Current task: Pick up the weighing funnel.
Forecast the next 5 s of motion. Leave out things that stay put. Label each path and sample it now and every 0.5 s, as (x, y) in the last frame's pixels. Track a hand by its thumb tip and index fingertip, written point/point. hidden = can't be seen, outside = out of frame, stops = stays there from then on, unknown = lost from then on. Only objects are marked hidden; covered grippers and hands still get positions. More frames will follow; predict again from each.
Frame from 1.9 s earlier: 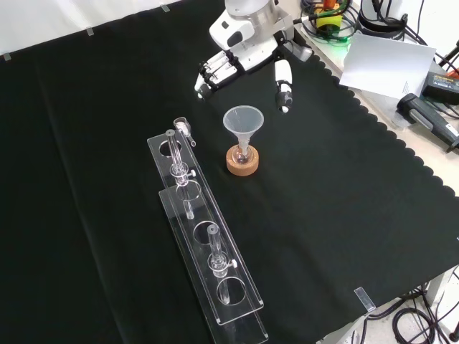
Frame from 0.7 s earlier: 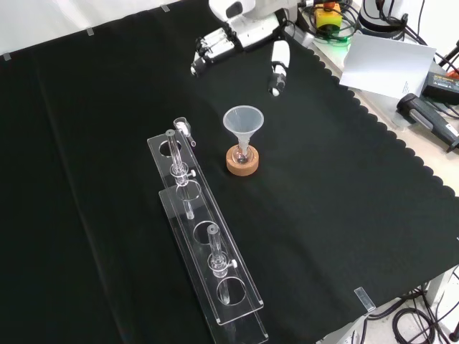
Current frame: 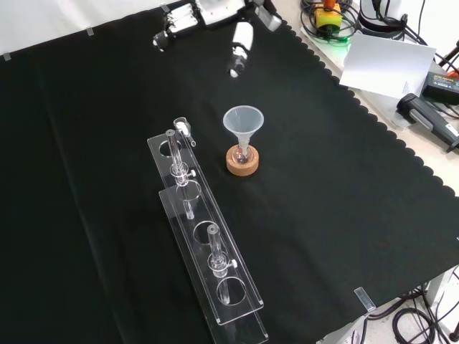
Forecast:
white five-fingered robot hand: (233, 75)/(159, 48) (212, 81)/(148, 50) (198, 83)/(142, 50) (182, 81)/(126, 48) (177, 73)/(111, 49) (179, 59)/(108, 48) (188, 51)/(117, 49) (202, 58)/(134, 57) (215, 71)/(148, 69) (222, 85)/(157, 85) (222, 100)/(158, 100)

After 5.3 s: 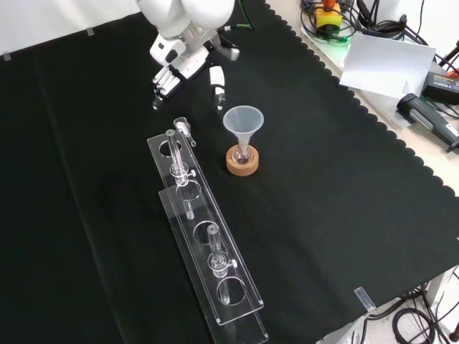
white five-fingered robot hand: (219, 109)/(156, 107) (215, 117)/(153, 118) (214, 121)/(155, 122) (214, 127)/(159, 128) (212, 130)/(162, 131) (208, 131)/(163, 131) (205, 132)/(164, 132) (202, 133)/(164, 132) (200, 133)/(166, 132) (198, 133)/(169, 133) (197, 133)/(172, 132)

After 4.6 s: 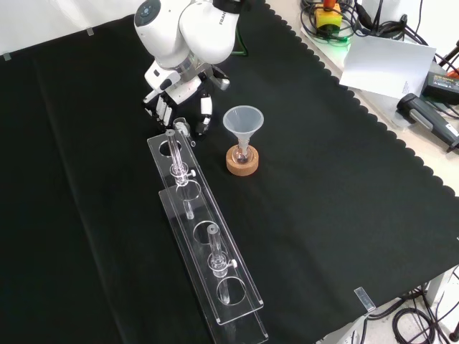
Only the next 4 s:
small glass weighing funnel: (184, 130) (186, 130) (187, 129) (186, 128) (184, 126) (180, 123) (175, 120) (169, 110) (169, 108)
white five-fingered robot hand: (198, 133)/(170, 133) (197, 133)/(173, 132) (196, 133)/(175, 131) (195, 132)/(175, 130) (194, 131)/(174, 129) (189, 128)/(169, 126) (184, 125)/(165, 124) (178, 115)/(158, 113) (179, 113)/(158, 110)

